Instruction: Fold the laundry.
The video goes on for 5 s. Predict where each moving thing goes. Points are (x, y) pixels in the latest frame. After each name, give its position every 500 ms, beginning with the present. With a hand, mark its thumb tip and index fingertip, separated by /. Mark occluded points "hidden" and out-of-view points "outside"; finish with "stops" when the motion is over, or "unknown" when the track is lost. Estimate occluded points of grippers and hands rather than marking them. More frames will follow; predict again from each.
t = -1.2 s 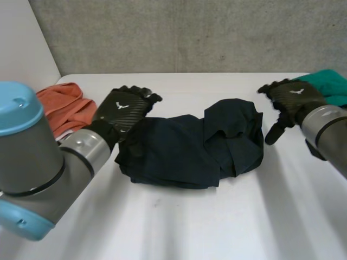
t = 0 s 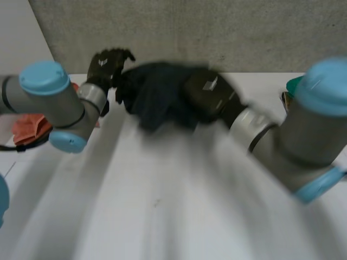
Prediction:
dark navy shorts: (165, 96) (163, 114) (161, 133) (165, 142) (173, 144) (182, 147) (178, 139) (180, 68) (186, 106) (192, 80) (199, 25)
left robot hand: (119, 101)/(134, 60) (123, 126)/(135, 96) (126, 151)/(135, 132) (133, 166)/(141, 150) (143, 173)/(151, 158) (152, 180)/(160, 165) (132, 131)/(140, 116) outside (127, 156)/(135, 141) outside outside
right robot hand: (191, 110)/(182, 94) (197, 125)/(188, 110) (203, 139)/(195, 125) (210, 134)/(202, 121) (218, 117)/(210, 104) (227, 100)/(217, 87) (228, 103)/(220, 91) outside (239, 144)/(232, 132) outside outside

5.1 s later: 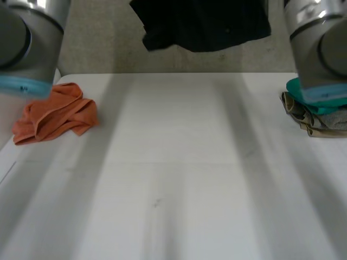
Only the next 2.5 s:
dark navy shorts: (201, 14) (192, 103) (186, 166) (185, 180) (184, 179) (182, 178)
left robot hand: outside outside (121, 185)/(134, 165) (132, 156)/(147, 131) (136, 145)/(146, 129) (126, 136)/(133, 126)
right robot hand: outside outside (252, 180)/(244, 169) (249, 188)/(241, 177) (246, 188)/(238, 177) (246, 188)/(236, 177)

